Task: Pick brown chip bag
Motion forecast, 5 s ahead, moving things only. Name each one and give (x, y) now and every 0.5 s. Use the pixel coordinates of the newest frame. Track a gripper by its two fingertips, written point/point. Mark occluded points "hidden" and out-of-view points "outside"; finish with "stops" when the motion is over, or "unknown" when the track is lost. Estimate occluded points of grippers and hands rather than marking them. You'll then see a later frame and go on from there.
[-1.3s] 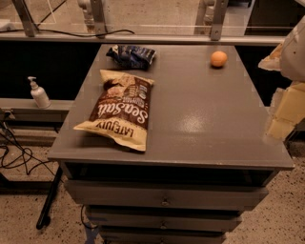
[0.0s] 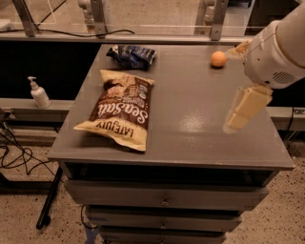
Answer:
brown chip bag: (121, 109) (121, 109) (121, 109) (121, 109) (121, 109) (121, 108) (119, 107) (120, 101) (122, 98) (132, 92) (155, 84)
robot gripper: (226, 55)/(228, 131) (193, 52)/(197, 126) (160, 50)/(166, 121) (133, 61)/(150, 130) (117, 76)/(137, 139) (110, 96)/(129, 139) (103, 114)/(123, 135) (114, 112)/(121, 121) (121, 106)/(123, 112) (135, 91)/(137, 96) (161, 69)/(163, 74)

